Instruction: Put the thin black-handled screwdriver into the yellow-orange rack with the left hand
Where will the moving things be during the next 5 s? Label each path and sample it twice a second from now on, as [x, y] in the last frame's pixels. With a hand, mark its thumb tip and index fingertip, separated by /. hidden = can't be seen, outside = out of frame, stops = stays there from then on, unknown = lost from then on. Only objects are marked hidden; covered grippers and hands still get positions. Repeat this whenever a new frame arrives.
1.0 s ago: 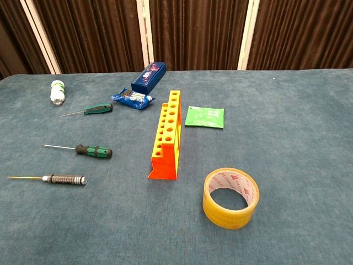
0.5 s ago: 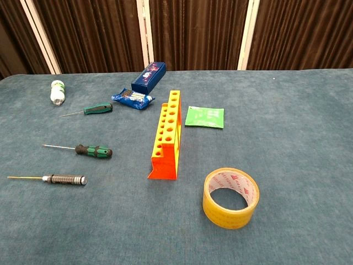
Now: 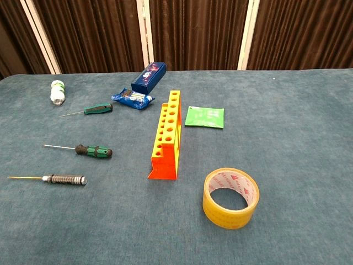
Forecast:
thin black-handled screwdriver: [56, 179] [56, 179] [56, 179] [56, 179] [56, 179] [58, 175] [65, 155] [89, 77] [136, 29] [161, 30] [169, 42]
left robot hand: outside [0, 145]/[10, 125] [33, 165]/[41, 150] [53, 178]/[59, 164] [65, 186]/[71, 173] [74, 182]/[78, 170] [79, 157]/[82, 147] [98, 69]/[96, 55] [142, 11]/[138, 6] [167, 11]/[161, 6] [175, 23]/[169, 15]

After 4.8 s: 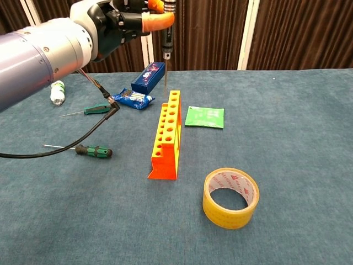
thin black-handled screwdriver: [168, 38] [172, 49] [177, 55] [176, 61] [174, 75] [173, 90] [171, 97] [172, 99] [172, 101] [170, 104] [170, 104]
left robot hand: [174, 18]/[168, 10] [177, 30]/[171, 22] [183, 37]/[176, 30] [181, 45]/[175, 37] [179, 60]/[173, 52] [178, 77]/[172, 68] [176, 84]/[170, 76] [176, 86]/[170, 77] [178, 89]/[171, 81] [179, 109]/[164, 83] [170, 68]/[159, 22]

